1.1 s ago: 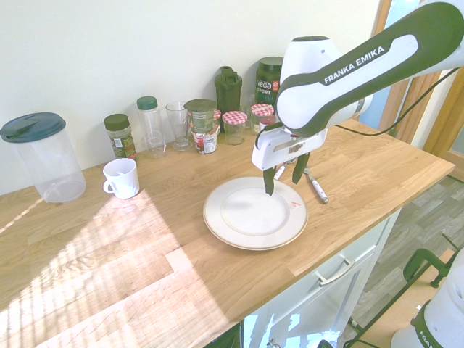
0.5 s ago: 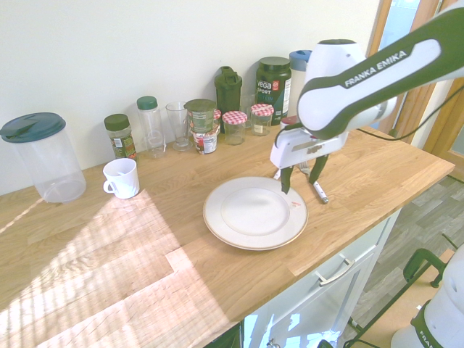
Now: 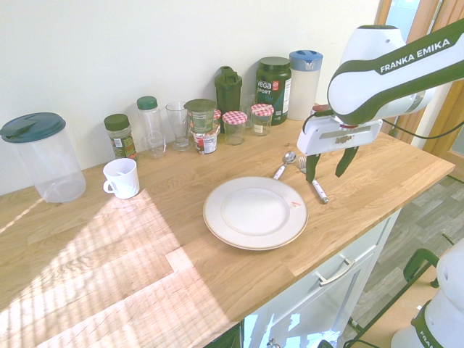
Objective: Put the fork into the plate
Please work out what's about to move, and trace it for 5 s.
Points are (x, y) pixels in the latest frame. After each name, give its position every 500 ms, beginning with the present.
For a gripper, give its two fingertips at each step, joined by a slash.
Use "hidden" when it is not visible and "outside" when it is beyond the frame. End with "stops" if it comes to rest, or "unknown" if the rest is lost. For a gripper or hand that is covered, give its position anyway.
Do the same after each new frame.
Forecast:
fork with white handle: (313, 180) (313, 180) (313, 180) (313, 180) (313, 180) (310, 180) (315, 180) (322, 181) (309, 166) (287, 173) (275, 184)
robot gripper: (310, 183)/(338, 177) (311, 192)/(337, 187) (311, 193)/(337, 188) (312, 193)/(336, 188) (312, 192)/(328, 189) (311, 190)/(319, 188) (317, 189)/(324, 188) (325, 189)/(332, 188) (310, 173)/(317, 171) (287, 179)/(294, 175) (276, 191)/(282, 186)

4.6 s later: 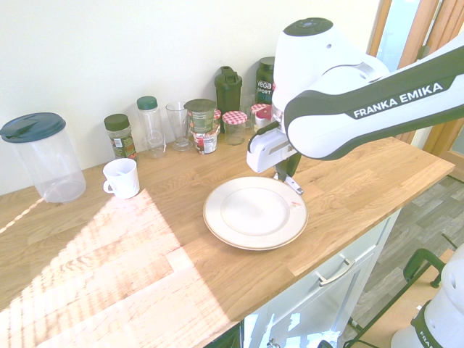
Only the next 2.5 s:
fork with white handle: (282, 175) (273, 186) (263, 197) (259, 202) stops
robot gripper: (282, 181)/(289, 177) (274, 193)/(281, 188) (266, 205)/(272, 199) (263, 210)/(270, 203) stops

